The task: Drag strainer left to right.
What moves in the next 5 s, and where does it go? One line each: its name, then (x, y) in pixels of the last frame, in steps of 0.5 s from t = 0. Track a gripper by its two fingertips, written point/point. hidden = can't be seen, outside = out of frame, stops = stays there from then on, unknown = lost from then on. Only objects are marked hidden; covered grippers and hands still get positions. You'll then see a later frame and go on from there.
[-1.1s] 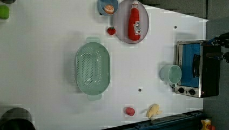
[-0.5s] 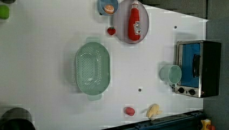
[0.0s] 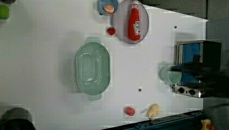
green oval strainer: (93, 69) (93, 69) (93, 69) (93, 69) (101, 70) (104, 69) (115, 68) (130, 67) (145, 66) (153, 66) (154, 66)
black robot gripper: (170, 69)/(182, 84) (109, 75)/(123, 93) (96, 71)/(103, 90) (93, 67)/(97, 84) (102, 59)/(104, 76) (108, 62)/(109, 79) (118, 65)/(119, 81) (130, 64)/(131, 79) (144, 63)/(145, 77) (151, 62)/(152, 76) (153, 60)/(156, 74)

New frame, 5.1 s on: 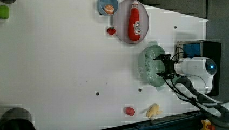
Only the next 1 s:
black robot gripper: (153, 60)/(156, 74) (175, 57)/(180, 73) (194, 62)/(200, 80)

